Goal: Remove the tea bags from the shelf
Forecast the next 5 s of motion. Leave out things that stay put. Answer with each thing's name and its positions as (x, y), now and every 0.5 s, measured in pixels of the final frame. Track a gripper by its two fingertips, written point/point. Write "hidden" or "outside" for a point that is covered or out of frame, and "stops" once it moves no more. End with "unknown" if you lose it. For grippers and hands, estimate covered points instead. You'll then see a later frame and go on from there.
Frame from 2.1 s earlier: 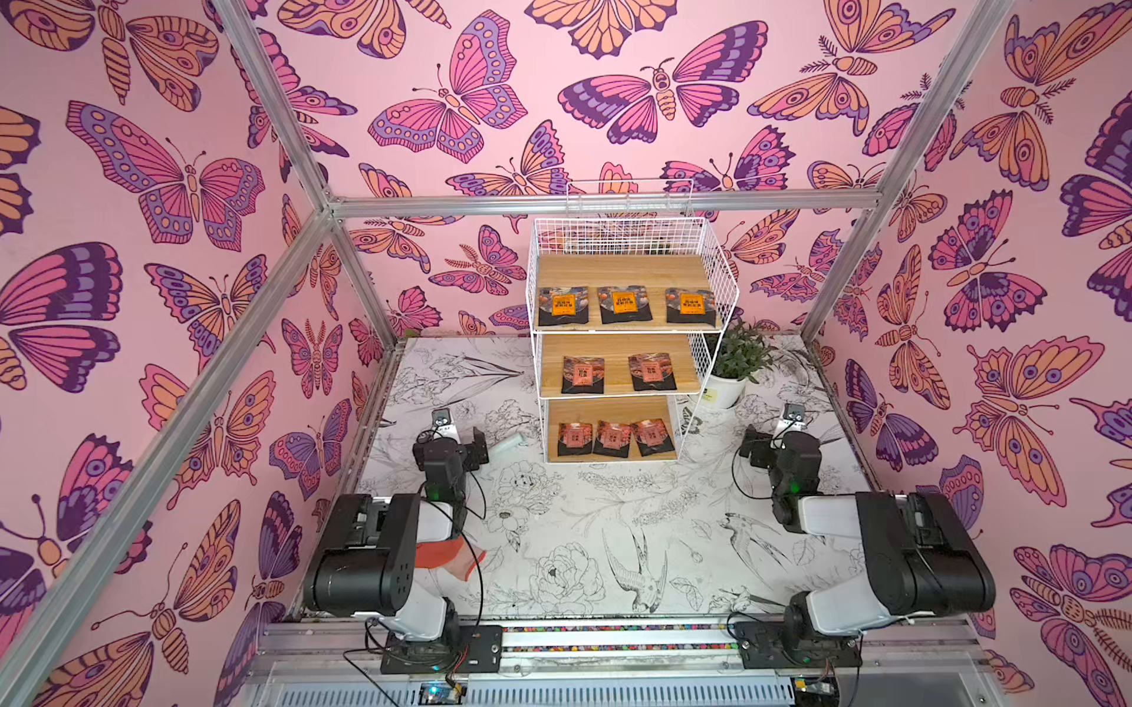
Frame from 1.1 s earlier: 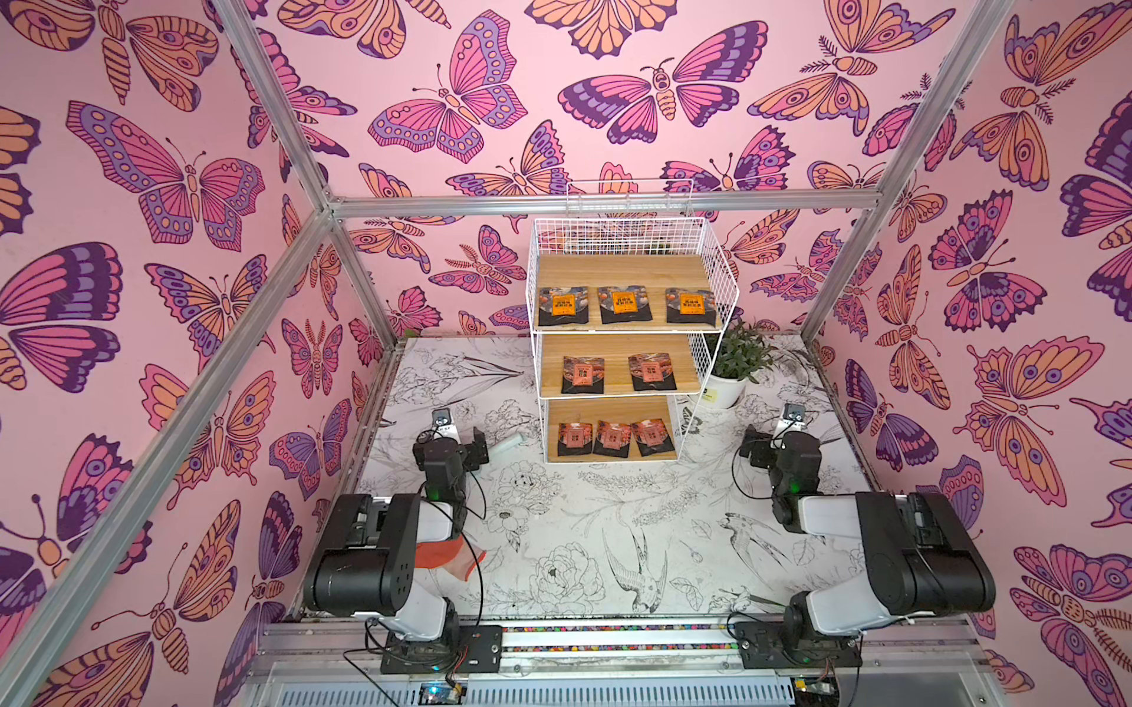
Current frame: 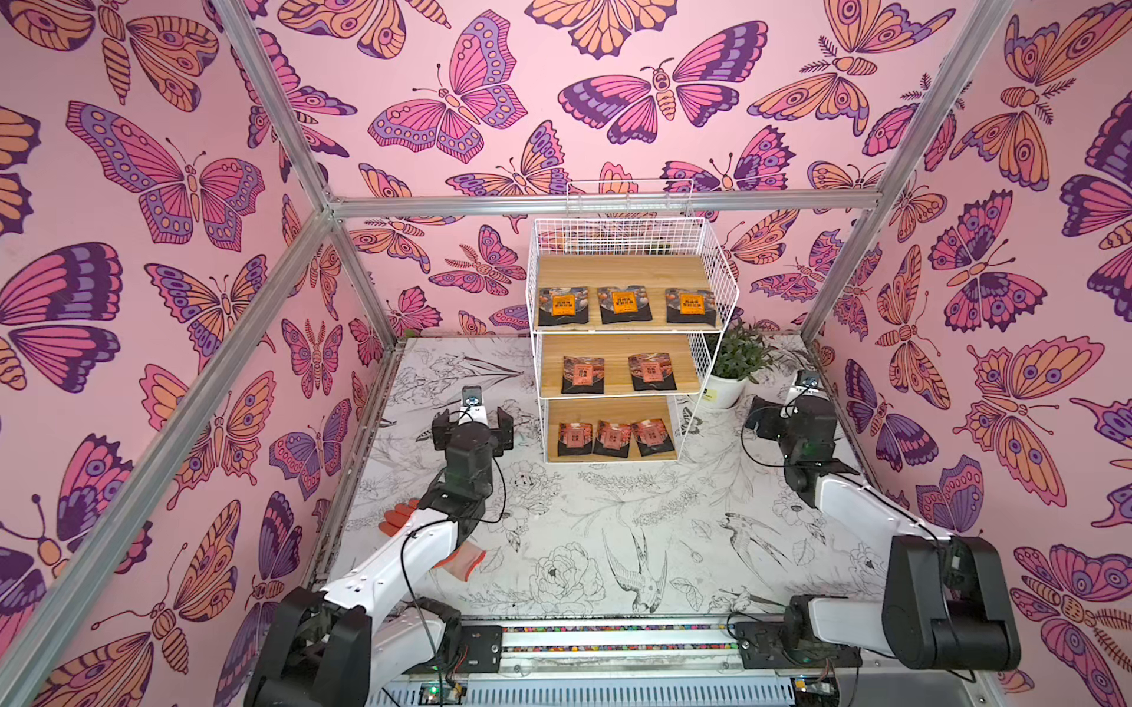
robot's left gripper: (450, 411)/(498, 410) (457, 399)/(518, 399) (551, 381)/(617, 397) (618, 334)/(689, 349) (651, 317)/(715, 330) (669, 298)/(726, 308) (672, 299)/(729, 312) (671, 296)/(726, 310) (674, 296)/(726, 311) (673, 297)/(722, 312) (672, 299)/(714, 315)
robot's right gripper: (754, 400)/(799, 409) (745, 417)/(787, 429) (738, 421)/(778, 434) stops

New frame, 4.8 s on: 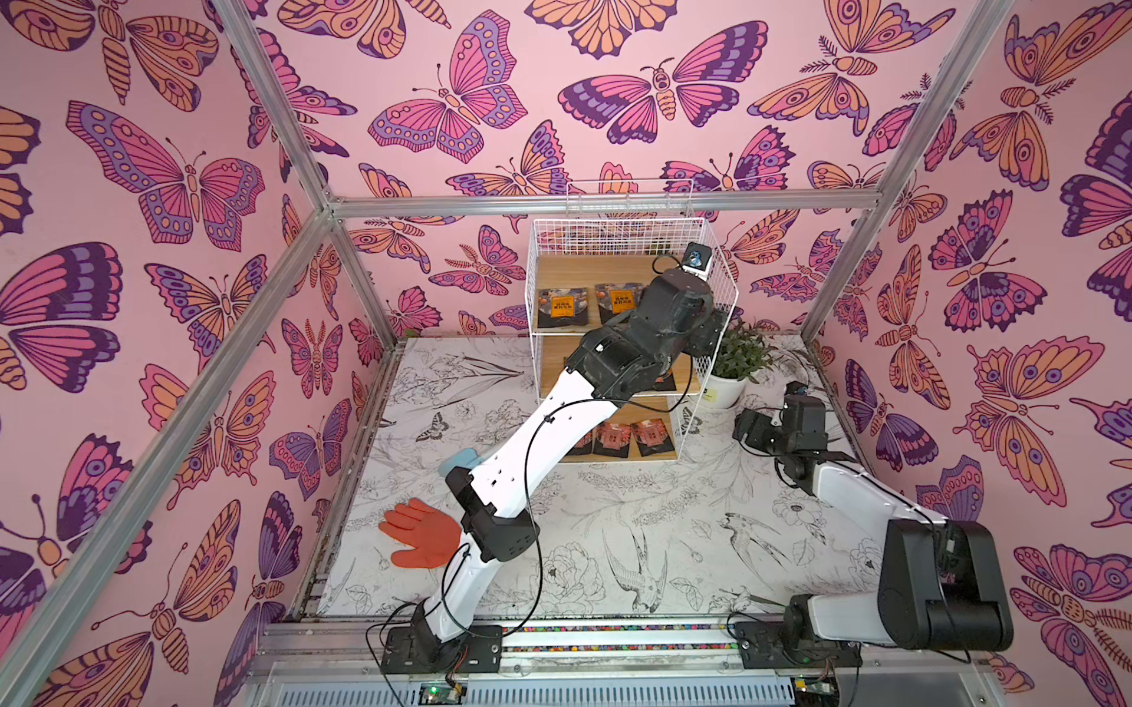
robot's left gripper: (672, 299)/(717, 315) (674, 301)/(710, 313) (679, 304)/(697, 309) (692, 308)/(693, 309) (687, 305)/(720, 316) (684, 304)/(724, 318) (683, 305)/(712, 316) (686, 305)/(698, 309) (692, 306)/(694, 307) (700, 309)/(701, 310) (704, 318)/(705, 319)

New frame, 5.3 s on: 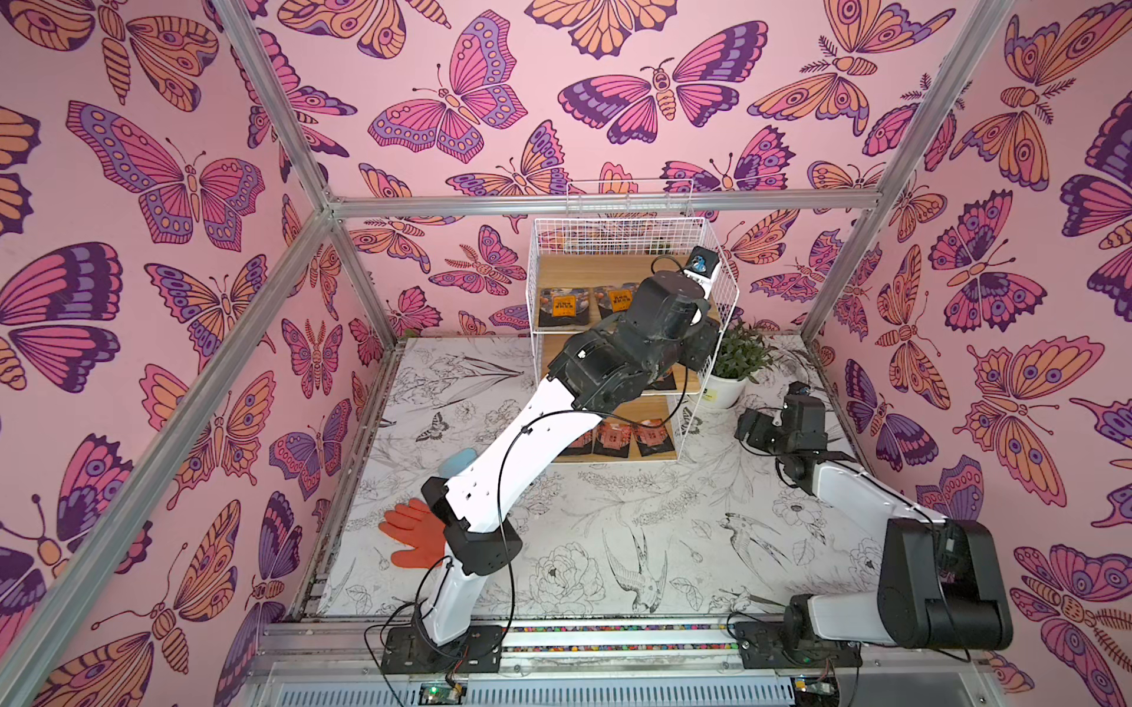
robot's left gripper: (702, 316)/(703, 317) (690, 327)/(691, 328) (627, 395)/(628, 396) (541, 479)/(542, 480) (525, 512)/(526, 512) (525, 522)/(526, 522) (520, 526)/(545, 530) (522, 525)/(530, 526) (517, 541)/(525, 541) (516, 532)/(540, 532) (492, 545)/(536, 533)

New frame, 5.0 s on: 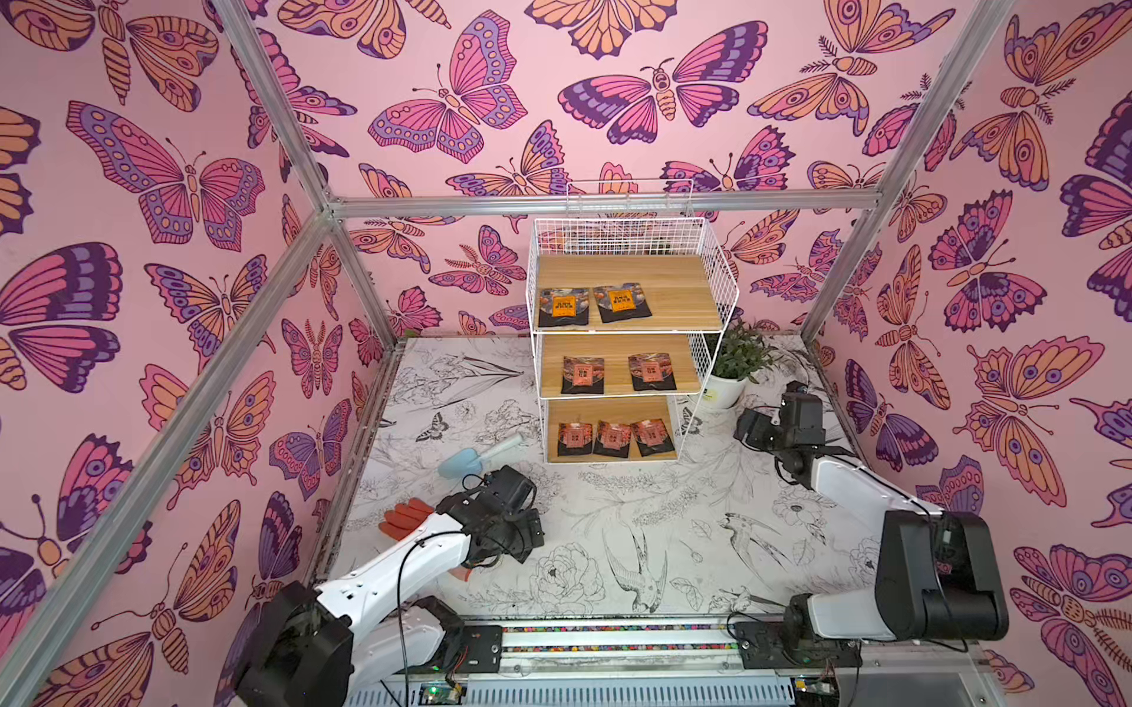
dark tea bag with orange label: hidden (518, 536) (534, 518) stops
robot's left gripper: (492, 545)/(536, 533) (501, 543)/(544, 530) (513, 516)/(554, 509) (507, 515)/(550, 515) (511, 516)/(554, 520) (505, 517)/(548, 523) (501, 518)/(545, 523) (502, 500)/(548, 501) (492, 491)/(538, 486) stops
robot's right gripper: (739, 420)/(779, 435) (739, 420)/(779, 435) (739, 418)/(779, 433) (739, 417)/(778, 433) (739, 416)/(778, 432) (739, 416)/(778, 432) (740, 416)/(780, 430) (743, 414)/(792, 425) (654, 449)/(707, 431) (593, 386)/(652, 360) (600, 316)/(658, 299)

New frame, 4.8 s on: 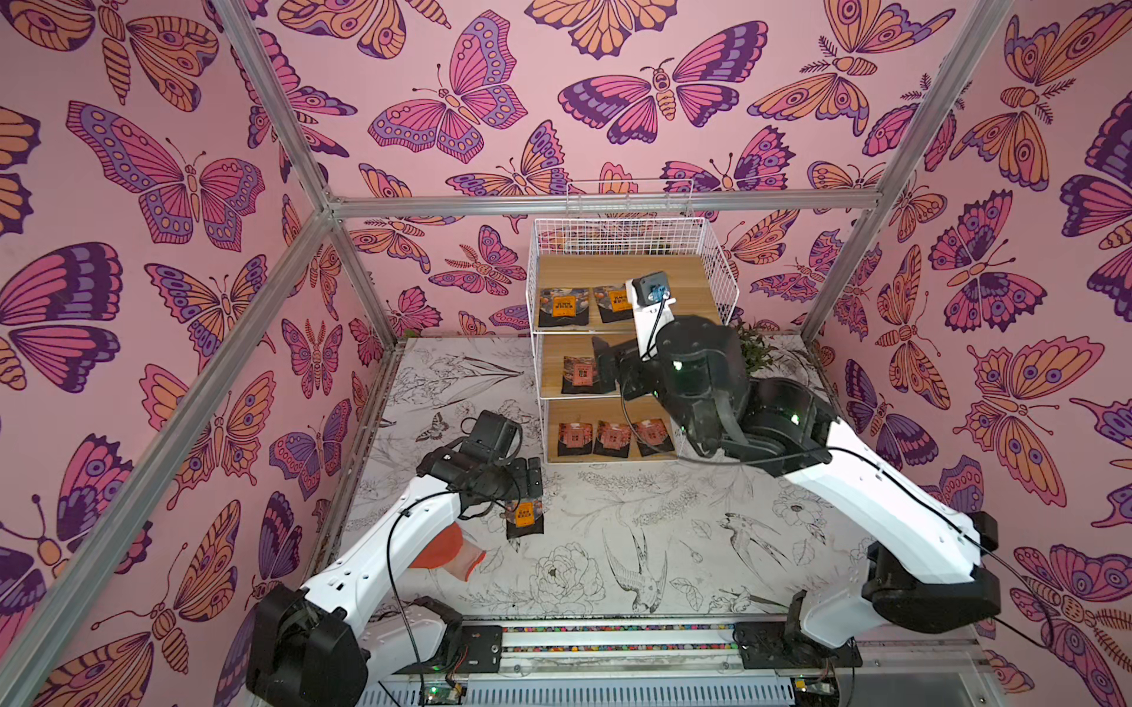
dark tea bag with orange label: (621, 302) (621, 302) (621, 302) (621, 302) (621, 302) (619, 296) (618, 294) (622, 295) (677, 328) (740, 431) hidden
robot's right gripper: (594, 340)/(654, 320) (603, 311)/(659, 295) (596, 313)/(648, 296) (599, 310)/(652, 294) (597, 311)/(645, 299) (605, 310)/(638, 301) (615, 307)/(628, 304) (626, 310)/(628, 309) (686, 342)/(689, 341) (743, 452)/(746, 452) (742, 506)/(744, 507)

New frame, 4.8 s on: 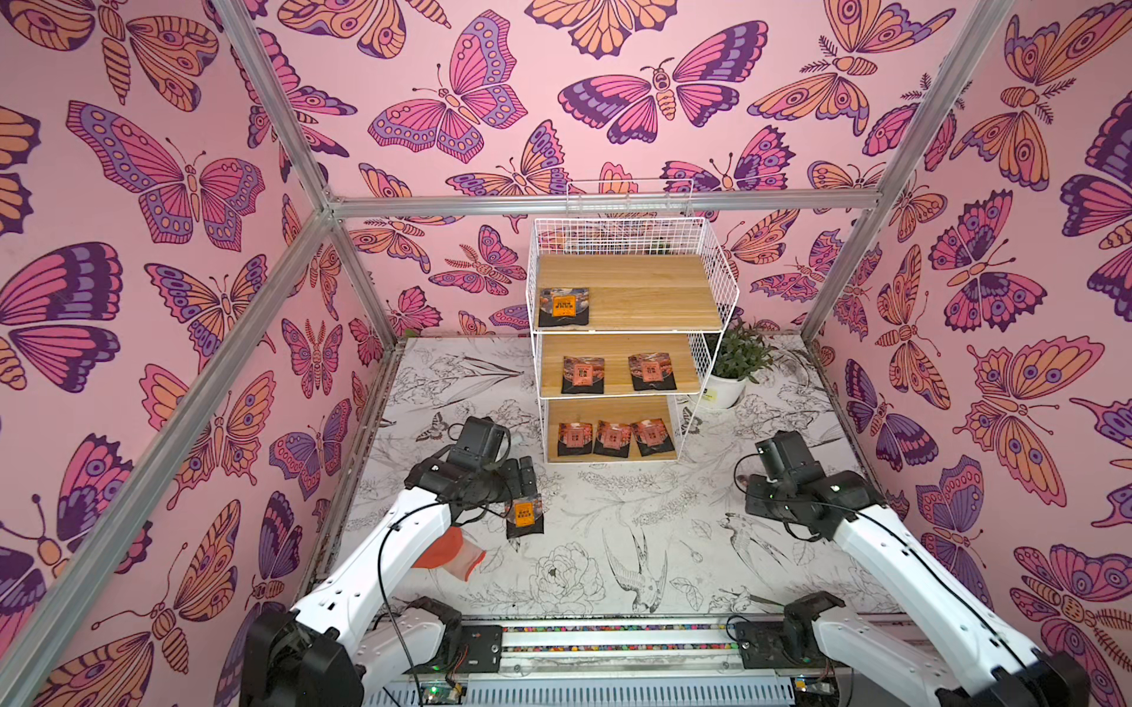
robot's right gripper: (758, 500)/(760, 500) (734, 508)/(737, 508) (718, 505)/(756, 510) (722, 507)/(734, 509) (727, 509)/(742, 512) (722, 510)/(752, 516) (712, 500)/(738, 504) (712, 492)/(736, 494) (719, 487)/(747, 488) (701, 491)/(711, 492) (701, 501)/(708, 502)

